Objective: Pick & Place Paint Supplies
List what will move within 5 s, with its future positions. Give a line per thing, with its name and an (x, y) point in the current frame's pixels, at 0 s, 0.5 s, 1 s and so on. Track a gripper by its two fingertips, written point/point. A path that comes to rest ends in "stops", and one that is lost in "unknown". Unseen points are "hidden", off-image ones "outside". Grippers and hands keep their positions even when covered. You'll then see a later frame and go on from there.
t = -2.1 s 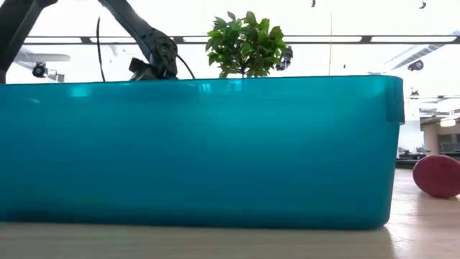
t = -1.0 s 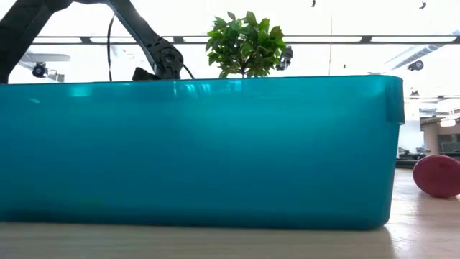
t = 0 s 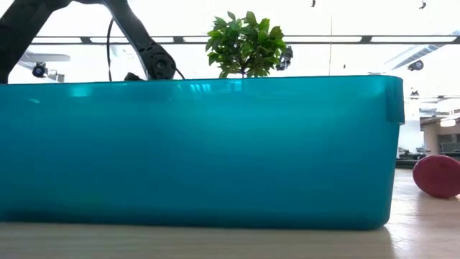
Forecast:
robot's left gripper: (63, 152)/(77, 146) (71, 154)/(87, 148) (73, 155)/(88, 150) (68, 153)/(83, 148) (56, 153)/(72, 148) (49, 154)/(64, 150) (62, 161)/(78, 156) (65, 162)/(82, 156) (73, 159)/(74, 159) (82, 149)/(87, 146) (89, 112)/(93, 106)

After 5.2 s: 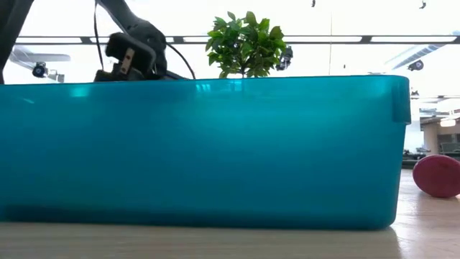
teal plastic bin: (197, 153) (197, 153) (197, 153) (197, 153) (186, 151) (204, 153) (226, 153) (246, 153) (259, 153) (264, 153) (266, 153)
robot's left gripper: (90, 113)/(92, 107) (56, 129)/(53, 123) (35, 129)/(30, 122) (39, 135)/(34, 128) (56, 162)/(51, 157) (76, 154)/(73, 150) (86, 151)/(83, 146) (122, 142)/(121, 141) (112, 157)/(111, 156) (139, 135)/(139, 135) (125, 130)/(125, 130)

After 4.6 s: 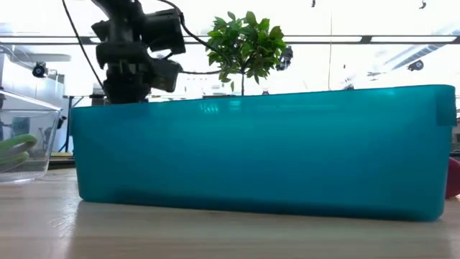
brown paint tube: hidden (68, 165) (63, 165) (54, 164) (46, 163) hidden hidden hidden hidden (45, 163) (45, 163)
robot's left gripper: (137, 128)/(137, 128) (134, 126)/(134, 125) (195, 113)/(195, 112) (143, 105)/(143, 104) (127, 118)/(126, 116) (136, 57)/(136, 53) (250, 72)/(251, 71) (330, 105)/(331, 104) (338, 117)/(339, 116) (318, 131)/(319, 130) (251, 70)/(251, 69)

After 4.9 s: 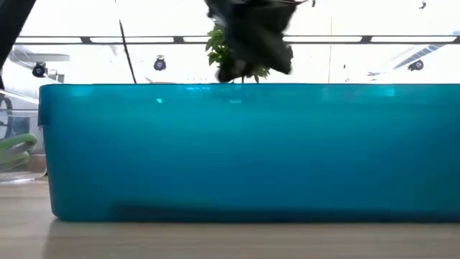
brown paint tube: (45, 163) (45, 163) (45, 163) (45, 163) (45, 163) (45, 163) (50, 163) (57, 163) hidden (189, 65) (208, 32)
robot's left gripper: (294, 65)/(295, 63) (137, 90)/(138, 89) (86, 120)/(99, 121) (80, 140)/(102, 143) (57, 146)/(78, 151) (69, 158)/(85, 161) (66, 160)/(76, 161) (102, 151)/(112, 150) (155, 108)/(164, 102) (210, 45)/(214, 30) outside

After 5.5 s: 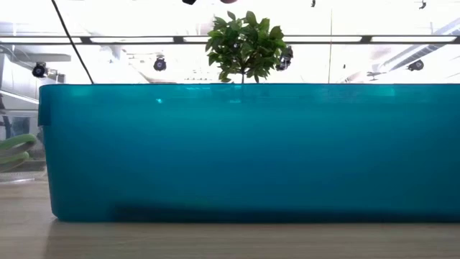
brown paint tube: (227, 0) hidden hidden hidden hidden (223, 0) hidden hidden (272, 16) (288, 62) hidden
robot's left gripper: outside outside outside outside outside outside outside outside (178, 20)/(175, 1) (175, 31)/(175, 17) (172, 51)/(174, 39)
robot's right gripper: outside outside outside outside outside outside outside outside outside (284, 35)/(288, 39) (301, 77)/(306, 79)

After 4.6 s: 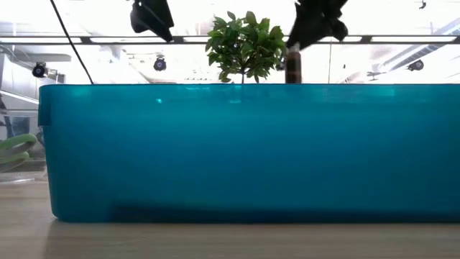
robot's left gripper: (174, 35)/(175, 21) (171, 54)/(174, 42) (176, 53)/(178, 40) (177, 51)/(180, 37) stops
robot's right gripper: (289, 47)/(293, 50) (301, 83)/(306, 85) (303, 102)/(308, 104) (306, 112)/(311, 112) (307, 116)/(312, 116) (306, 115)/(311, 115) (304, 114)/(308, 115) (309, 120)/(314, 120) (312, 116)/(317, 116) (312, 114)/(316, 115) (312, 118)/(318, 119)

